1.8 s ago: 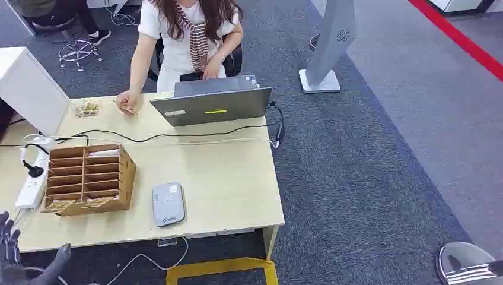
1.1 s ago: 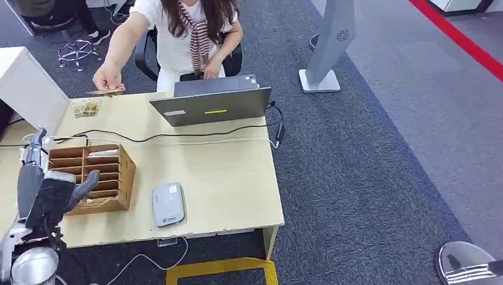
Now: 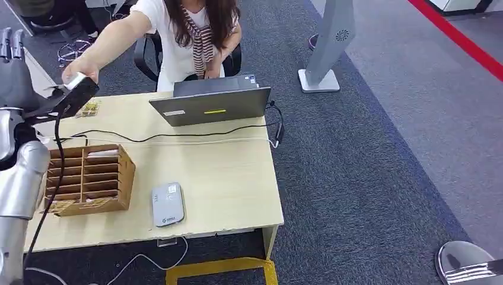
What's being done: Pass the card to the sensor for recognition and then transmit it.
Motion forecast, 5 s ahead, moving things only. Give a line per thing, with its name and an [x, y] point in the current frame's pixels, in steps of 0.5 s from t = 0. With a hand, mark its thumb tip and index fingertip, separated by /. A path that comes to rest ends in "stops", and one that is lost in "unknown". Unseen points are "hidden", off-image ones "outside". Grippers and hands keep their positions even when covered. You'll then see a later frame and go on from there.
yellowish printed card: [64, 85] [47, 72] [30, 62] [115, 117] [175, 165] [175, 177] [173, 184] [170, 187] [169, 187] [167, 172] [130, 94]
left robot hand: [57, 91]/[20, 31] [35, 80]/[10, 32] [22, 63]/[24, 51] [109, 120]/[108, 110] [171, 166]/[171, 156] [173, 178]/[174, 167] [171, 183]/[173, 172] [168, 184]/[170, 174] [167, 183]/[170, 172] [165, 171]/[168, 161] [139, 98]/[138, 87]
human hand on the left: [75, 83]/[66, 84] [40, 70]/[35, 74] [31, 61]/[30, 72] [146, 87]/[142, 93] [187, 81]/[186, 87] [211, 75]/[215, 84] [221, 72]/[228, 82] [221, 72]/[229, 81] [221, 72]/[226, 82] [220, 73]/[224, 83] [220, 75]/[223, 87]

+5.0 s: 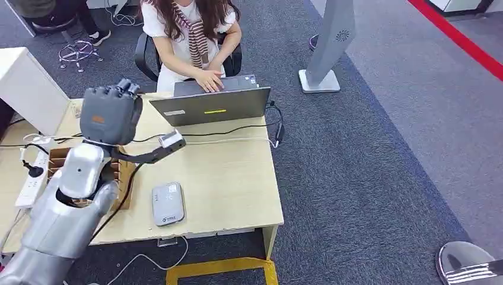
yellowish printed card: [130, 94] [108, 78] [86, 63] [83, 78] [79, 93] [85, 102] [92, 107] stops
left robot hand: [139, 98]/[138, 87] [109, 81]/[108, 70] [79, 63]/[79, 53] [99, 113]/[96, 89] [120, 164]/[113, 124] [109, 207]/[98, 163] [93, 239]/[78, 193] [86, 228]/[68, 184] [85, 220]/[67, 177] [85, 213]/[66, 169] [87, 214]/[70, 170]
human hand on the left: [220, 75]/[223, 87] [150, 65]/[152, 76] [81, 56]/[81, 65] [76, 71]/[73, 76] [72, 86]/[65, 88] [125, 83]/[119, 86] [186, 76]/[182, 83] [212, 76]/[214, 87] stops
human hand on the right: [205, 73]/[209, 80] [206, 74]/[210, 80] [207, 76]/[211, 81] [204, 76]/[209, 81] [202, 76]/[207, 80] [197, 77]/[202, 81] [194, 76]/[198, 81] [197, 73]/[200, 80] stops

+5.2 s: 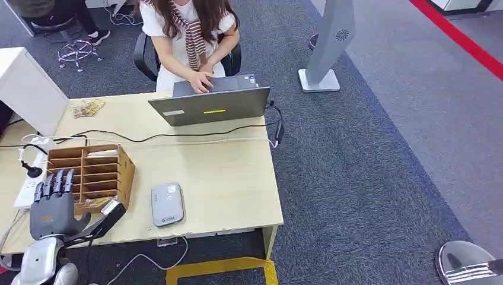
tan printed card: [97, 202] [97, 202] [97, 202] [97, 202] [97, 202] [97, 202] [100, 199] [103, 197] [87, 171] [73, 138] [60, 103]
left robot hand: [88, 214]/[72, 171] [91, 213]/[75, 169] [94, 212]/[78, 168] [100, 212]/[85, 168] [103, 211]/[87, 168] [104, 210]/[90, 170] [102, 204]/[93, 180] [99, 198]/[97, 190] [83, 172]/[82, 163] [72, 140]/[70, 131] [62, 107]/[59, 97]
human hand on the left: [213, 76]/[212, 86] [213, 76]/[212, 86] [213, 76]/[212, 86] [213, 76]/[212, 86] [214, 76]/[213, 86] [214, 76]/[212, 86] [213, 76]/[212, 86] [213, 76]/[211, 86] [180, 74]/[179, 83] [146, 77]/[137, 82] [112, 82]/[91, 83]

